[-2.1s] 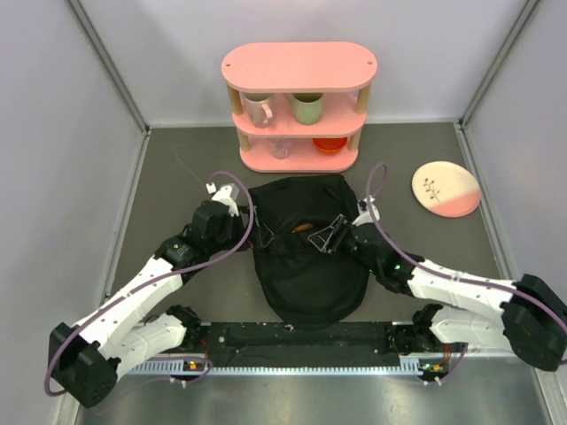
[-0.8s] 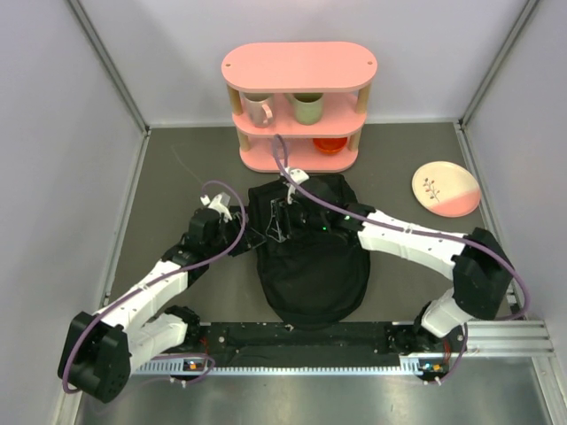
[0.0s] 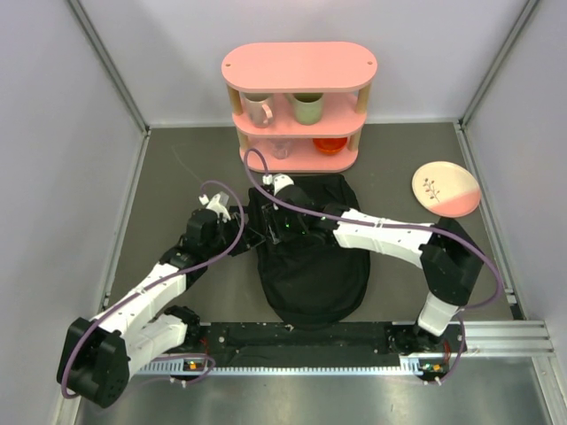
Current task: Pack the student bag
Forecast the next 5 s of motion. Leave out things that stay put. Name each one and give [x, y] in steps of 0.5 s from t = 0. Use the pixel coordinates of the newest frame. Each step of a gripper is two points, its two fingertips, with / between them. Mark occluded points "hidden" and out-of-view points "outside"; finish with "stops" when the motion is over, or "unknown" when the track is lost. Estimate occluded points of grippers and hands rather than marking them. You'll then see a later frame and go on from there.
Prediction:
robot's left gripper: [260, 239]/[264, 238] [260, 239]/[263, 238] [261, 239]/[262, 239] [259, 238]/[259, 238] [255, 239]/[256, 238] [251, 238]/[267, 232] [264, 234]/[274, 228] [268, 233]/[268, 233] [267, 234]/[267, 234] [264, 239]/[264, 239] [264, 239]/[264, 239]
robot's right gripper: [268, 233]/[277, 229] [274, 229]/[274, 228] [280, 226]/[280, 226] [293, 224]/[293, 224] [300, 224]/[300, 224] [301, 227]/[301, 227] [284, 231]/[301, 232] [289, 234]/[302, 238] [281, 236]/[293, 240] [282, 237]/[288, 239] [278, 233]/[287, 237]

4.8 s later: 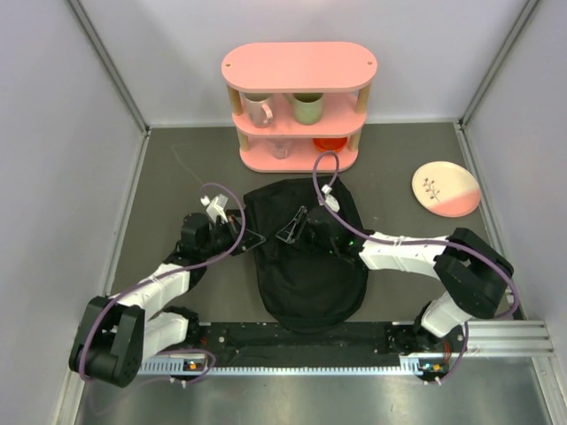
robot's right gripper: [279, 234]/[287, 238] [280, 235]/[283, 237] [286, 234]/[286, 234] [291, 228]/[291, 228] [291, 216]/[291, 216] [276, 219]/[286, 220] [272, 232]/[282, 233] [265, 240]/[276, 241] [273, 242]/[273, 242] [293, 228]/[293, 228] [336, 226]/[336, 226]

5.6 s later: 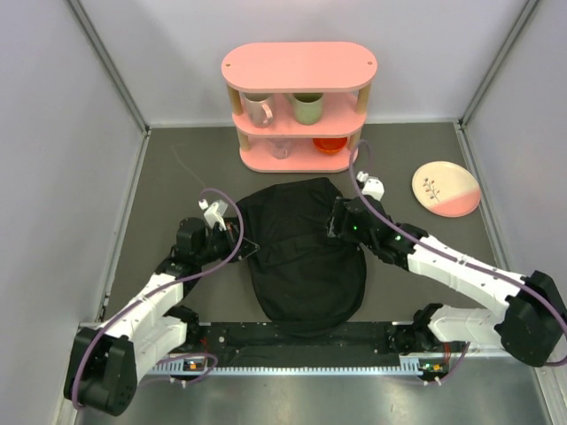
robot's right gripper: [328, 223]/[347, 225] [290, 227]/[308, 225] [294, 247]/[308, 243] [318, 238]/[318, 238] [342, 234]/[347, 234] [296, 222]/[313, 220] [306, 255]/[316, 251] [302, 269]/[306, 267] [298, 273]/[301, 272] [303, 262]/[313, 261] [290, 247]/[301, 248]

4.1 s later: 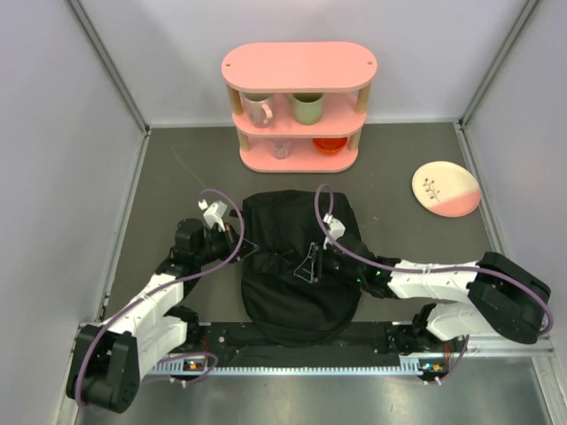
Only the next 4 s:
robot's left gripper: [257, 247]/[257, 247] [257, 246]/[257, 246] [257, 246]/[257, 246] [257, 248]/[257, 248] [256, 249]/[256, 249] [254, 250]/[254, 250] [254, 249]/[254, 249] [227, 236]/[250, 232] [207, 233]/[234, 226]
robot's right gripper: [297, 272]/[303, 271] [299, 255]/[310, 255] [286, 247]/[298, 248] [272, 253]/[283, 256] [282, 252]/[282, 252] [318, 245]/[318, 245] [347, 241]/[347, 241] [358, 225]/[382, 232] [378, 219]/[404, 228]

